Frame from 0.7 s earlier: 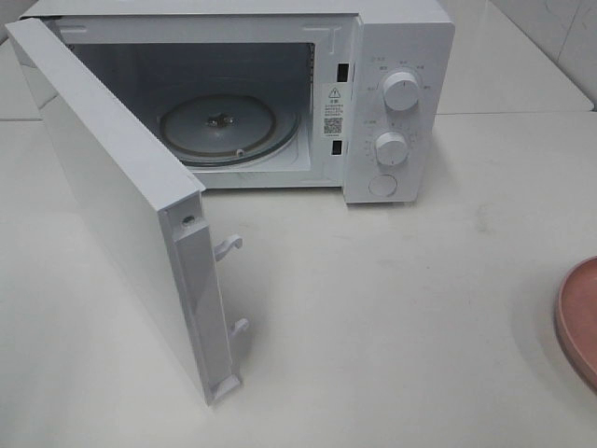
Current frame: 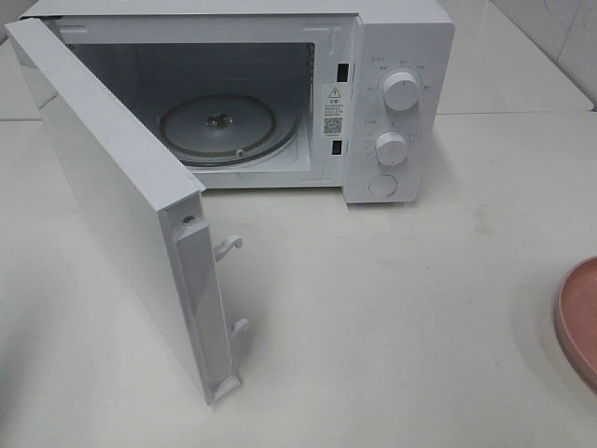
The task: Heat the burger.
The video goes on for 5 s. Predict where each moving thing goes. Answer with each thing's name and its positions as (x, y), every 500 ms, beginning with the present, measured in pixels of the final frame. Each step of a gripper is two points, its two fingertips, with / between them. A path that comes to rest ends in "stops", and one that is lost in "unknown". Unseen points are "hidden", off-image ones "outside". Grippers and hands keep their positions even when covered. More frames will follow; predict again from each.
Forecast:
white microwave door: (128, 202) (128, 202) (128, 202) (137, 194) (159, 175) (181, 155) (194, 139) (195, 128) (196, 117) stops
black robot gripper: outside outside outside outside outside outside (255, 152)/(251, 143) (304, 133)/(300, 125) (353, 115)/(350, 106) (354, 114)/(351, 106) (308, 170)/(305, 159)

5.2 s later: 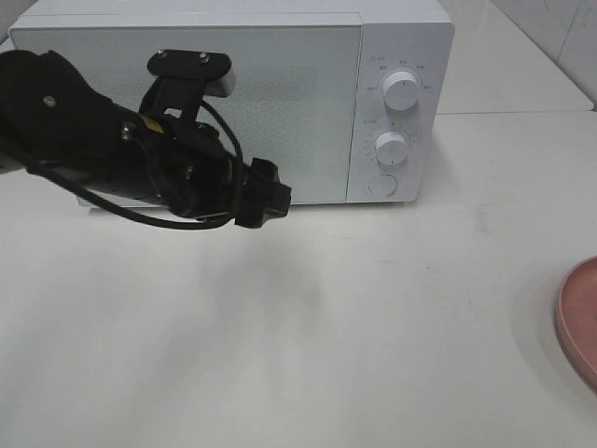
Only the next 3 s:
black robot gripper: (286, 203)/(283, 191) (150, 211)/(156, 199) outside outside outside outside outside

